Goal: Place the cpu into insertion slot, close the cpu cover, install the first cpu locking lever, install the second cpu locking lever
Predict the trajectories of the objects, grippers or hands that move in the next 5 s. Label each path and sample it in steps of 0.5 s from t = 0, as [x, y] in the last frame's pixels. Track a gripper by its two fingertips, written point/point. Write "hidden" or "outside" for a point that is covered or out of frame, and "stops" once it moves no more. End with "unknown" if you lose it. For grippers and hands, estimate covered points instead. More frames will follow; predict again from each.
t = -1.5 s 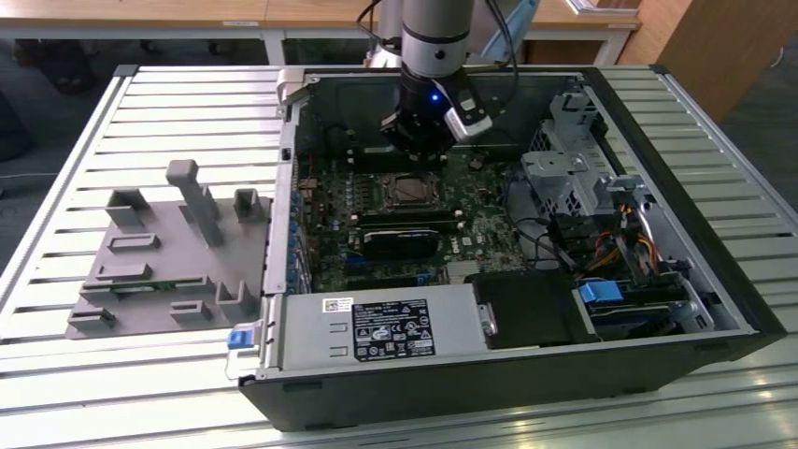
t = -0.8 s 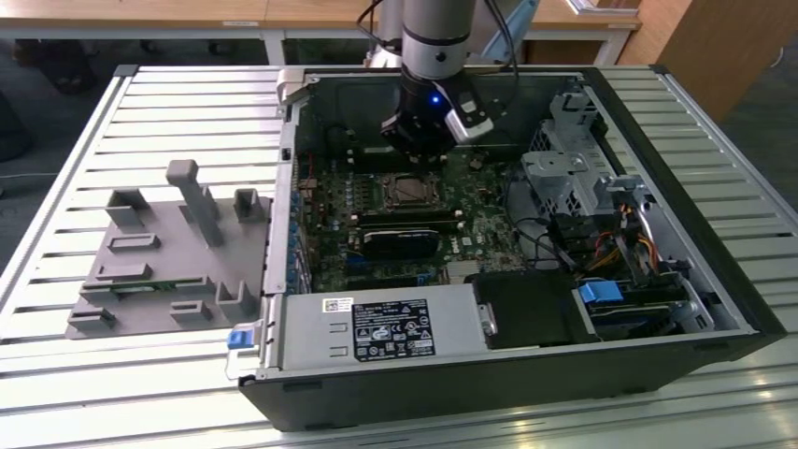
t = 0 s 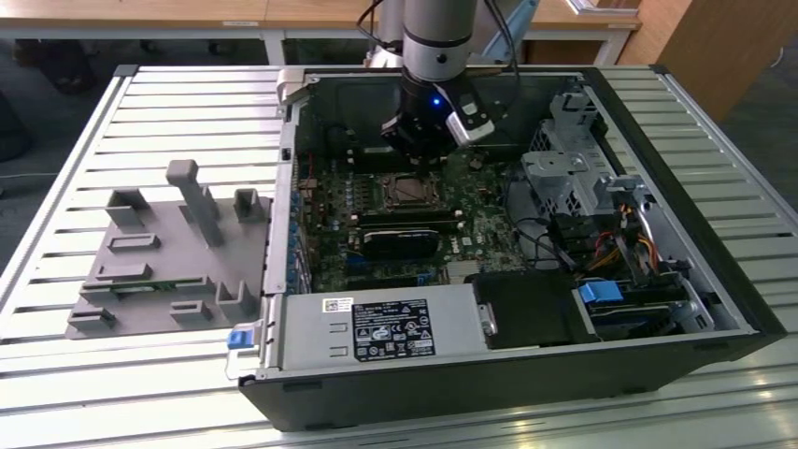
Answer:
gripper: [427, 195]/[427, 195] [427, 191]/[427, 191] [428, 187]/[427, 187] [428, 186]/[428, 186] [429, 186]/[428, 186] [429, 189]/[429, 189] [430, 191]/[429, 191] [431, 198]/[431, 198] [433, 205]/[433, 205] stops

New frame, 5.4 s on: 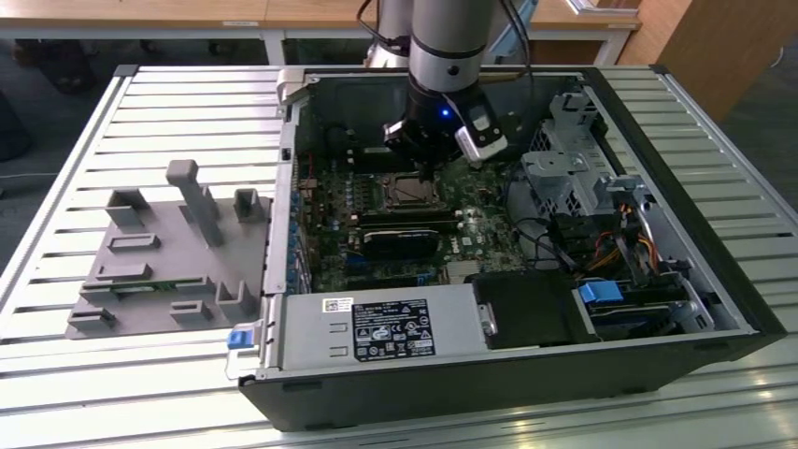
gripper: [432, 200]/[432, 200] [433, 202]/[433, 202] [434, 206]/[434, 206] [434, 206]/[434, 206] [435, 208]/[434, 208] [435, 211]/[435, 211] [436, 214]/[436, 214] [436, 216]/[436, 216] [432, 218]/[432, 218] [429, 220]/[429, 220] [424, 221]/[423, 221]

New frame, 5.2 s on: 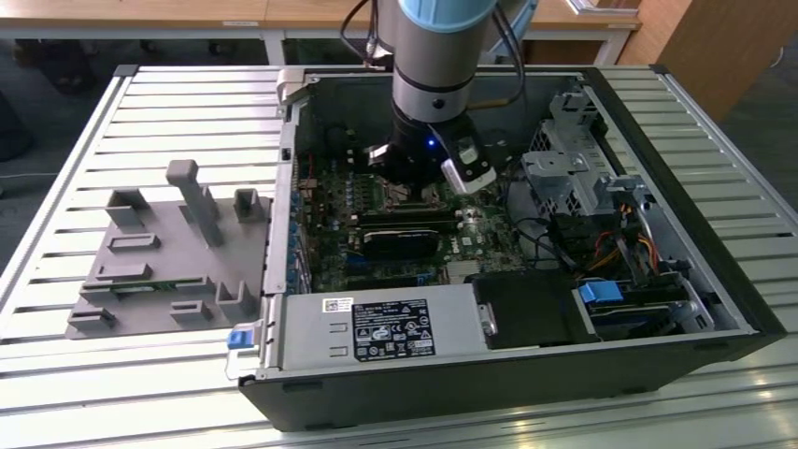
gripper: [422, 221]/[422, 221] [419, 223]/[419, 223] [418, 225]/[418, 225] [418, 226]/[417, 226] [416, 226]/[416, 226] [411, 227]/[411, 227] [408, 229]/[407, 229] [407, 231]/[406, 231] [402, 232]/[401, 232] stops

